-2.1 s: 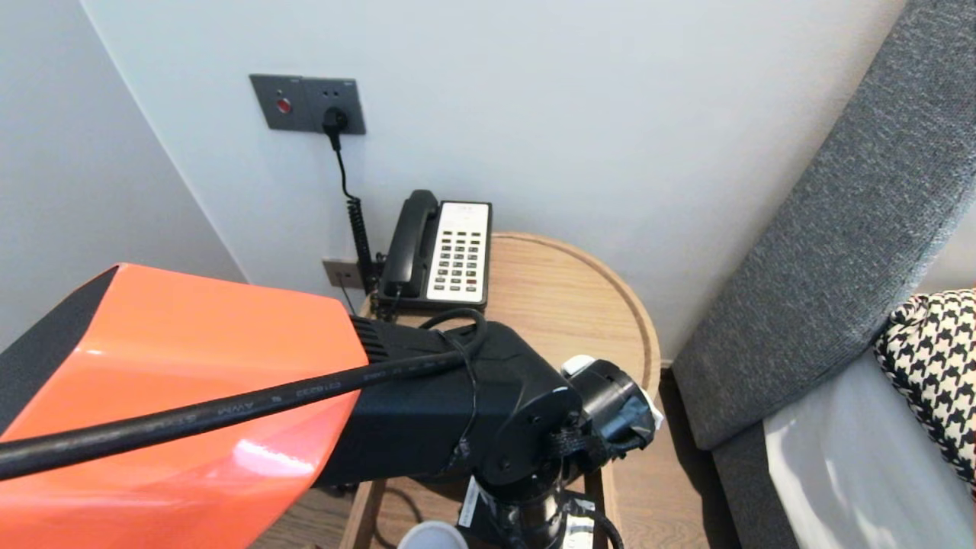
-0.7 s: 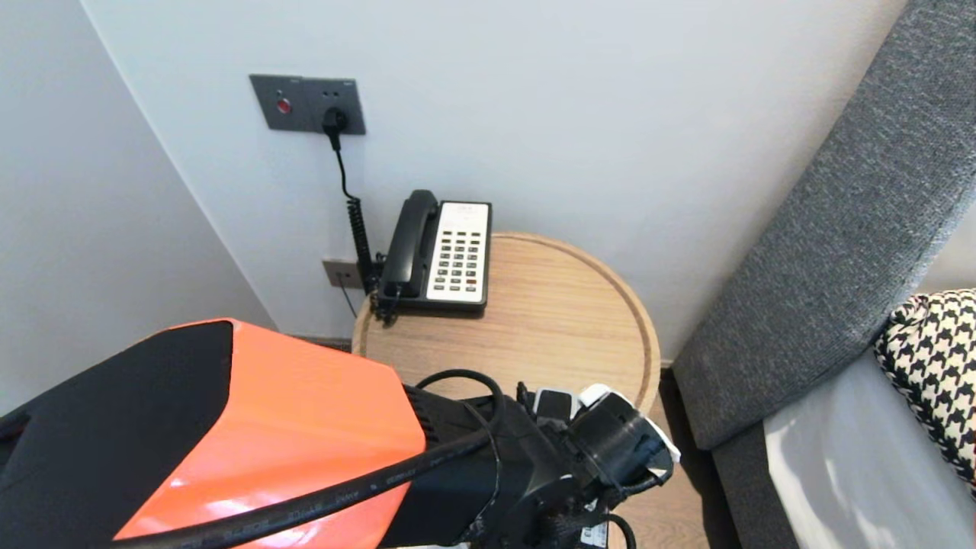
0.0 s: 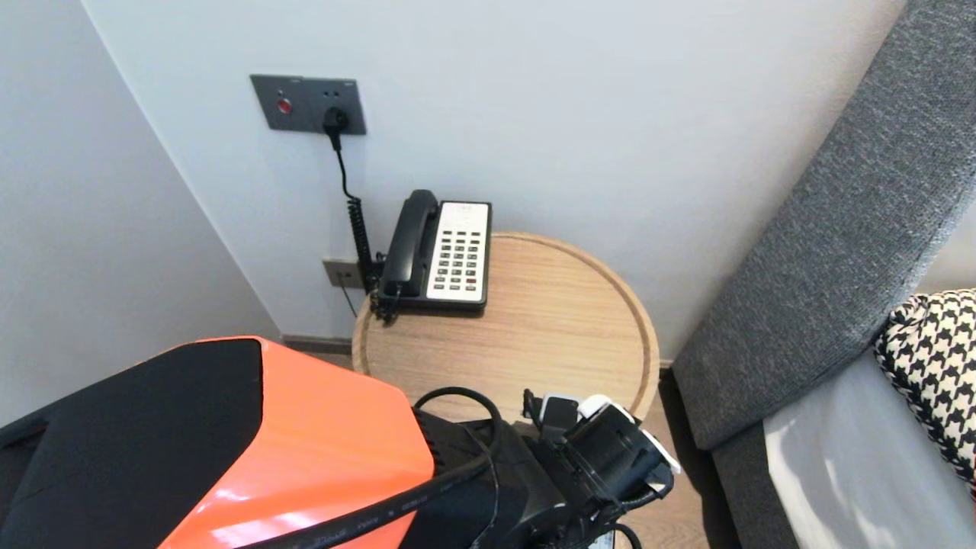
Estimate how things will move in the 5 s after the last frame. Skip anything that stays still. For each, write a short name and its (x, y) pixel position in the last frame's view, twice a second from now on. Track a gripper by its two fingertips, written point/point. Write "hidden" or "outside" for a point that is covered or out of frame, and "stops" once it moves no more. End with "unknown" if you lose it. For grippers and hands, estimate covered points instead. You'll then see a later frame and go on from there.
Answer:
robot's left gripper: (537, 493)/(578, 504) (534, 491)/(575, 503) (531, 483)/(572, 495) (528, 492)/(569, 504) (516, 499)/(556, 511) (516, 498)/(556, 510) (515, 496)/(555, 508) (513, 498)/(552, 511) (514, 502)/(553, 515) (514, 506)/(552, 518) (506, 503)/(562, 521)

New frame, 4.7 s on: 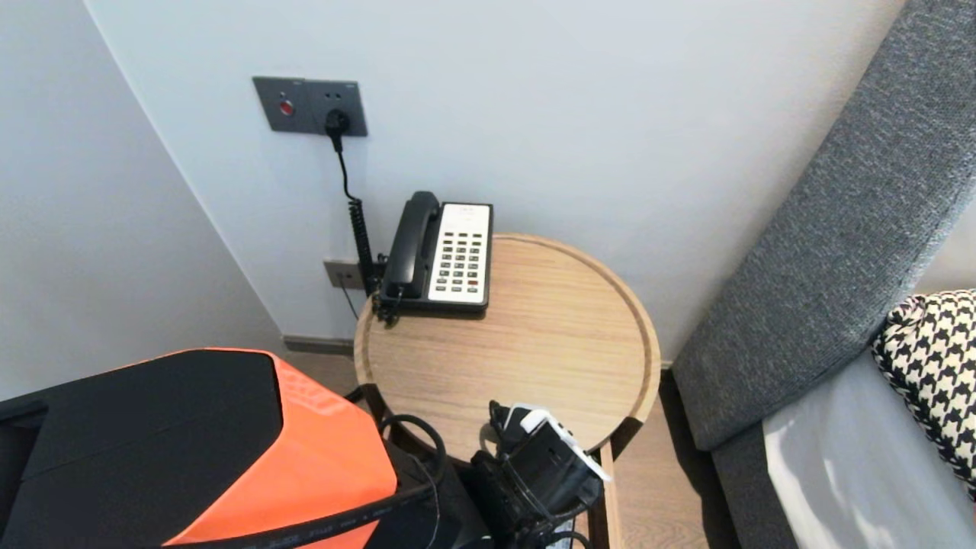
robot's left gripper: (512, 506)/(553, 519) (503, 501)/(566, 521) (485, 502)/(563, 530) (455, 482)/(542, 511) (395, 456)/(485, 479) (288, 460)/(330, 470) (157, 546)/(159, 547) outside outside outside outside

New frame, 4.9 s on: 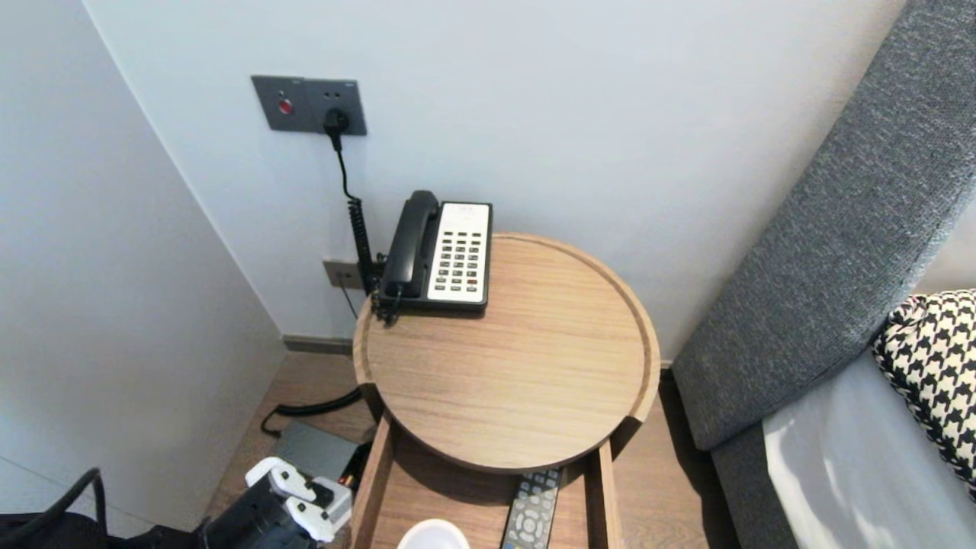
curved wooden drawer: (485, 526) (488, 515) (491, 502) (494, 485) (496, 470) (497, 462) stops
black remote control: (531, 517) (529, 503) (528, 480) hidden hidden hidden hidden hidden hidden hidden hidden
round white container: (433, 547) (438, 530) (445, 494) (450, 455) hidden hidden hidden hidden hidden hidden hidden
robot's left gripper: outside outside outside (394, 509)/(396, 510) (404, 479)/(406, 479) (407, 466)/(409, 466) (395, 491)/(396, 492) (317, 542)/(319, 543) (220, 470)/(222, 470) (88, 502)/(90, 502) outside

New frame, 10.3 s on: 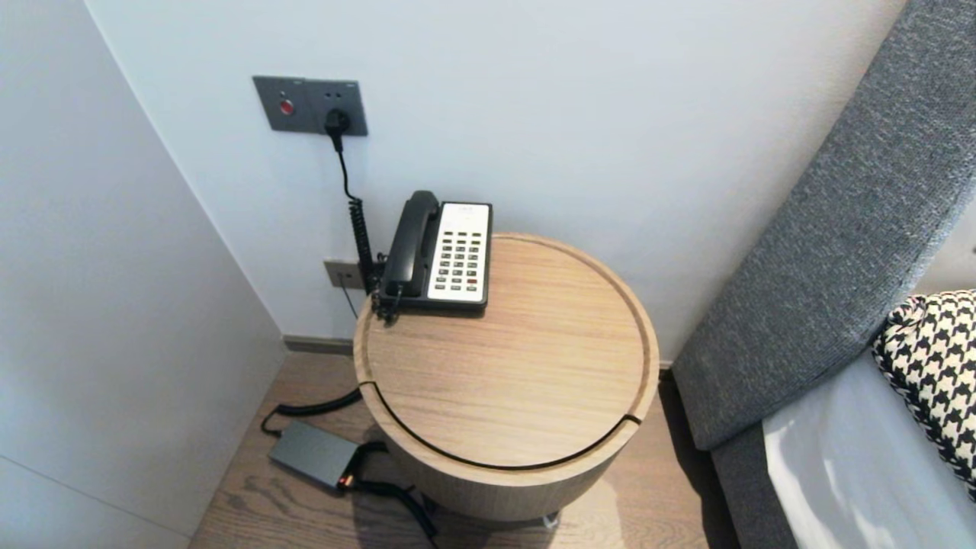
robot's right gripper: (973, 234)/(974, 235) (733, 316)/(735, 318) (646, 398)/(649, 399) (620, 414)/(622, 414) (618, 408)/(620, 408) (623, 412)/(626, 412) (619, 423)/(622, 422) (615, 428)/(618, 428) (609, 437)/(612, 437) (603, 442)/(606, 442) (604, 454)/(606, 453)

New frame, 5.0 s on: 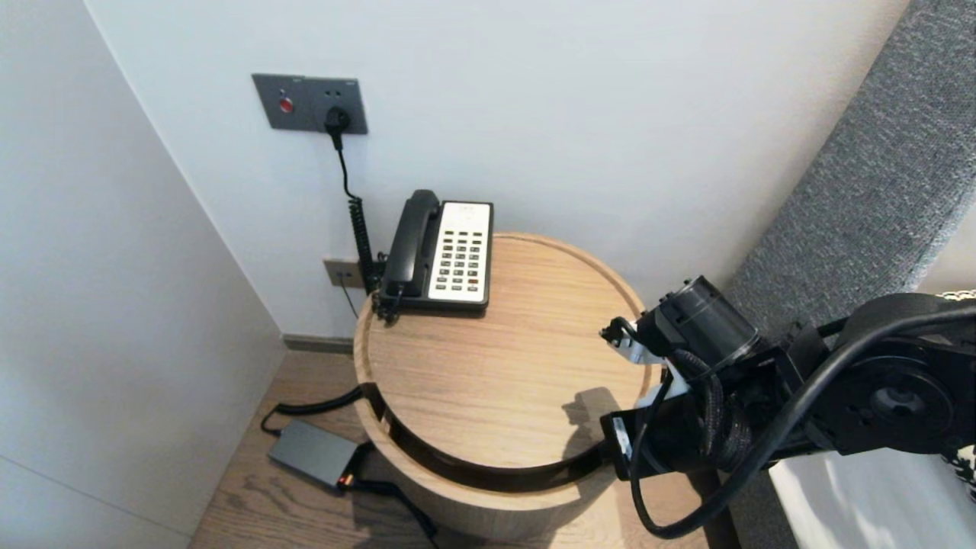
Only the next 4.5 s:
curved wooden drawer: (496, 473) (492, 494) (488, 511) (485, 527) stops
black remote control: hidden (530, 459) (530, 495) (532, 518) stops
round white container: hidden (450, 473) (443, 514) (434, 547) stops
robot's right gripper: (604, 454)/(606, 453) (611, 500)/(613, 499) outside outside outside outside (591, 526)/(594, 525) (599, 547)/(602, 545) (599, 544)/(602, 542) outside/(580, 531)

